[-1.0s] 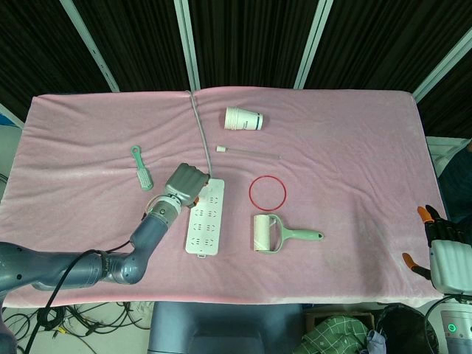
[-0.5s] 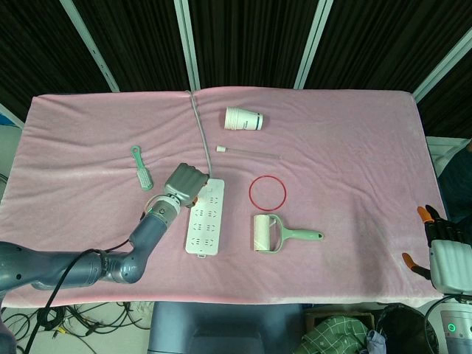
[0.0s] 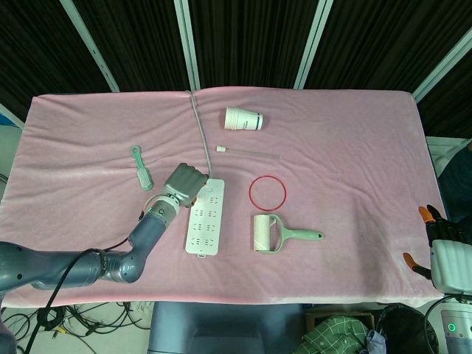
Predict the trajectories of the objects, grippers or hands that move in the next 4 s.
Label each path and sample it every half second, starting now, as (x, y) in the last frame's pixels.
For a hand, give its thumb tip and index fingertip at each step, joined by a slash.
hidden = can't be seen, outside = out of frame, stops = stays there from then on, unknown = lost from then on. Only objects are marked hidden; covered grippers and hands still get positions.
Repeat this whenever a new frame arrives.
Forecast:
left robot hand: (195, 200)/(205, 183) (194, 201)/(204, 184) (198, 202)/(207, 185) (199, 204)/(209, 187) (194, 203)/(204, 187) (196, 203)/(206, 187) (198, 204)/(209, 188) (198, 207)/(215, 182) (181, 200)/(200, 164)

